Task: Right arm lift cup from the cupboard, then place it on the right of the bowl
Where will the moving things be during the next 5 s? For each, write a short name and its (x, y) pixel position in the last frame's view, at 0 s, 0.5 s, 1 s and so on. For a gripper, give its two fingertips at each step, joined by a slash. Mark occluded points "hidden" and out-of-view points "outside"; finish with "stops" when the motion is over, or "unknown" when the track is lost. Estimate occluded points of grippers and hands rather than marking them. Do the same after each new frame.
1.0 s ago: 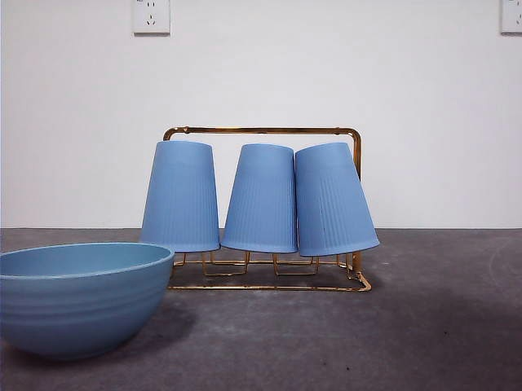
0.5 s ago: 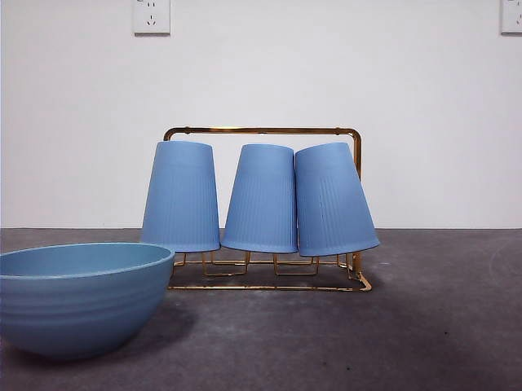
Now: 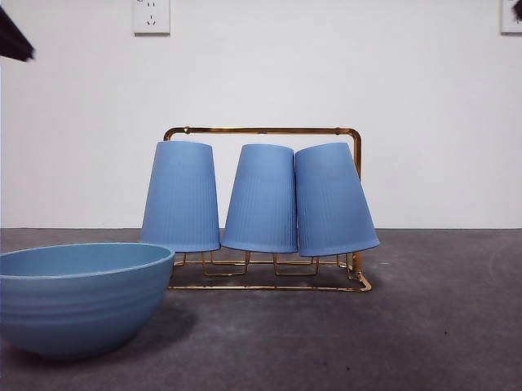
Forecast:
blue ribbed cup: (334, 200) (334, 200) (334, 200) (334, 200) (334, 200) (334, 200) (334, 200) (332, 200) (335, 180) (340, 131) (361, 94)
left gripper: (34, 51)/(32, 59) (95, 52)/(87, 69) (114, 34)/(81, 89) (124, 16)/(75, 100) (126, 14)/(77, 98) (126, 14)/(77, 98) (126, 14)/(77, 98) (126, 14)/(77, 98) (127, 19)/(76, 102) (129, 32)/(76, 112) (155, 59)/(102, 145)
right gripper: (513, 9)/(518, 19) (472, 35)/(481, 50) (462, 20)/(492, 70) (441, 5)/(493, 81) (393, 34)/(461, 90) (324, 94)/(388, 120) (305, 160)/(364, 169) (300, 174)/(350, 173) (304, 153)/(352, 152) (315, 100)/(365, 103) (345, 46)/(402, 70)

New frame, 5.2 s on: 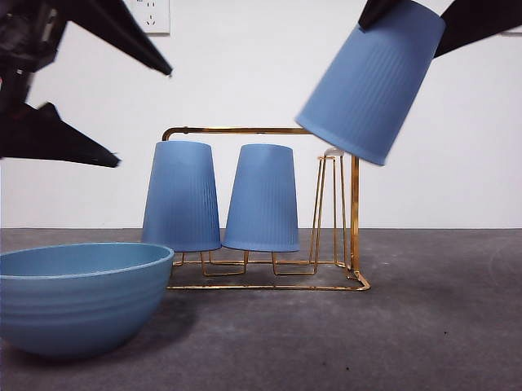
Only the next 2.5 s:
blue ribbed cup: (373, 84) (305, 129) (259, 133) (209, 130) (218, 163) (237, 195)
left gripper: (170, 72)/(118, 163) (212, 59)/(182, 181) (217, 52)/(203, 134) (218, 78)/(210, 101) (232, 116)/(223, 134) (271, 153)/(254, 165)
right gripper: (361, 27)/(422, 61) (318, 59)/(363, 134) (279, 77)/(323, 161) (234, 87)/(281, 183) (312, 117)/(384, 207) (484, 37)/(520, 94)

